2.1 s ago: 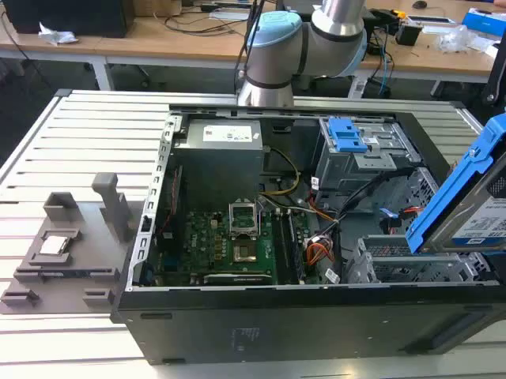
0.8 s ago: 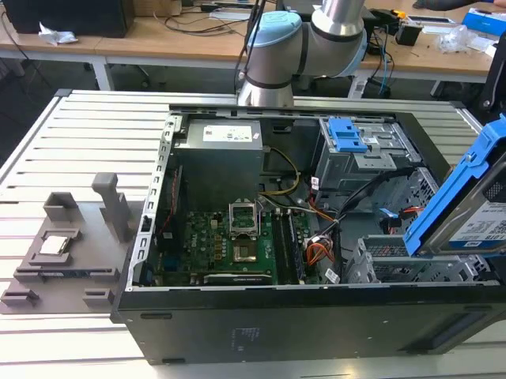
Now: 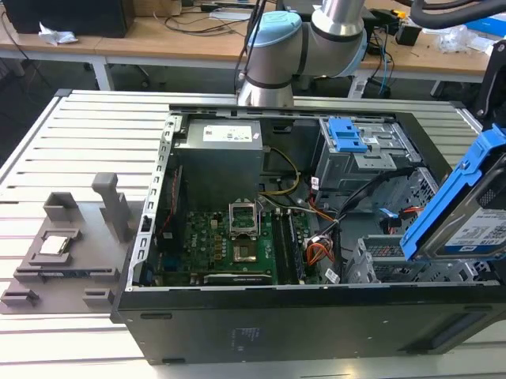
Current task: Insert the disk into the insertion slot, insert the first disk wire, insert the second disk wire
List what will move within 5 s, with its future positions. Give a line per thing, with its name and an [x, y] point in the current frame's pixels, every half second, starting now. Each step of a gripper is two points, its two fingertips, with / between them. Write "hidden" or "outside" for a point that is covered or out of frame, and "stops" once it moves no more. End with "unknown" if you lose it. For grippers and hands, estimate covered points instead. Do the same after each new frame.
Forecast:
hard disk in blue caddy: [492, 198] [491, 199] [488, 202] [487, 203] [486, 204] [486, 206] [485, 207] [484, 208] [482, 210] [478, 212] [465, 205]
gripper: [477, 173]/[495, 195] [475, 176]/[492, 199] [472, 179]/[490, 202] [471, 181]/[488, 204] [470, 182]/[487, 205] [469, 183]/[486, 206] [468, 185]/[485, 207] [467, 186]/[484, 208] [466, 188]/[482, 210] [463, 191]/[479, 213] [444, 181]/[459, 203]

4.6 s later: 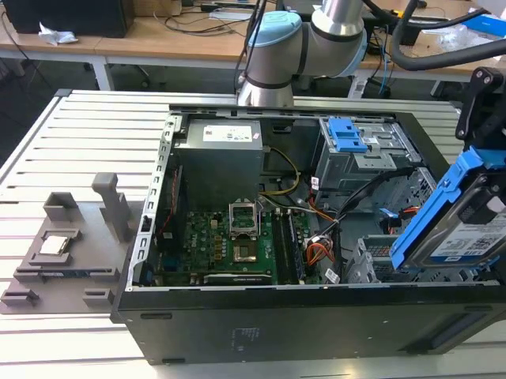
hard disk in blue caddy: [477, 212] [463, 203] [454, 199] [450, 199] [446, 201] [443, 203] [440, 205] [436, 208] [434, 209] [427, 219] [402, 257]
gripper: [459, 190]/[475, 212] [443, 181]/[457, 202] [436, 181]/[449, 202] [433, 179]/[445, 199] [428, 179]/[440, 199] [425, 182]/[437, 201] [422, 185]/[434, 205] [420, 189]/[431, 209] [418, 192]/[429, 212] stops

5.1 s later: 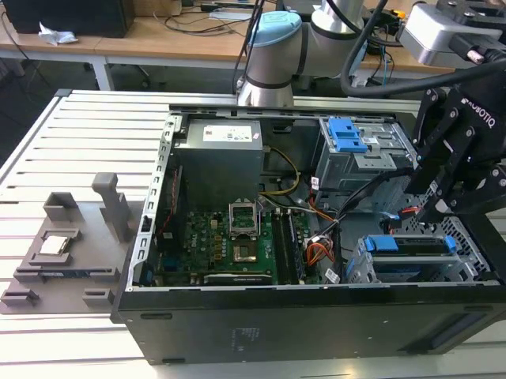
gripper: [417, 190]/[431, 215] [417, 191]/[430, 214] [422, 202]/[423, 203] [423, 203]/[423, 203] [422, 203]/[423, 203] [428, 200]/[428, 201] [434, 191]/[434, 192] [433, 192]/[433, 192] [432, 193]/[433, 194] [431, 196]/[431, 196] [429, 199]/[429, 200]

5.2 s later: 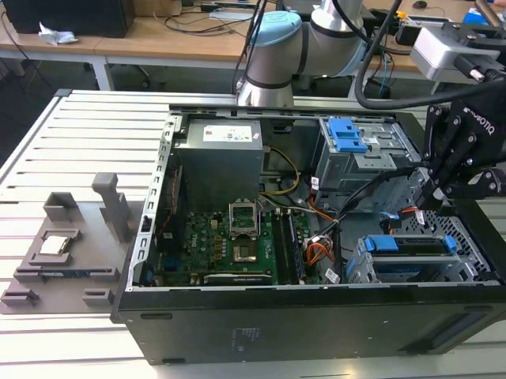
gripper: [428, 202]/[428, 202] [429, 213]/[430, 213] [429, 221]/[430, 221] [430, 223]/[430, 224] [430, 223]/[430, 224] [430, 223]/[430, 224] [428, 221]/[431, 226] [425, 215]/[435, 233] [426, 212]/[437, 229] [429, 206]/[439, 223] [432, 202]/[442, 219]

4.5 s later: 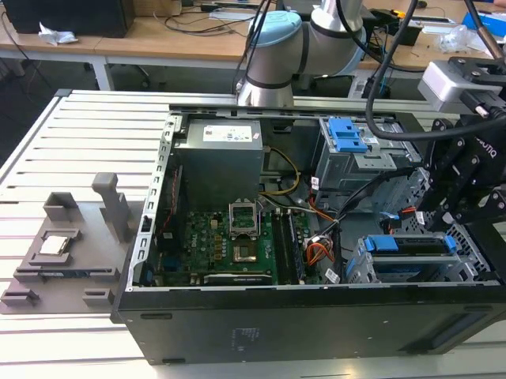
gripper: [429, 206]/[439, 223] [432, 202]/[442, 219] [434, 199]/[445, 216] [438, 197]/[449, 213] [443, 197]/[455, 213] [444, 198]/[456, 214] [441, 197]/[454, 212] [437, 197]/[451, 212] [440, 200]/[454, 215] [440, 201]/[454, 215] [444, 205]/[450, 211]

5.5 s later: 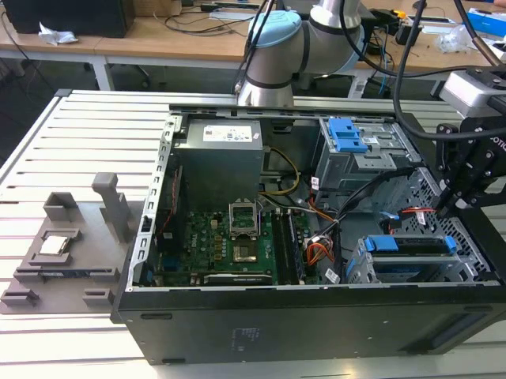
red-orange disk wire with black connector: [427, 211] [420, 212] [413, 213] [408, 213] [407, 213] [407, 213] [406, 213] [407, 215] [410, 219] [414, 224] [418, 229]
gripper: [445, 206]/[449, 210] [436, 207]/[440, 212] [424, 210]/[428, 215] [424, 210]/[427, 214] [423, 211]/[427, 215] [423, 211]/[427, 215] [423, 211]/[426, 215] [422, 211]/[425, 215] [426, 217]/[429, 221] [431, 225]/[434, 230] [434, 231]/[437, 236]

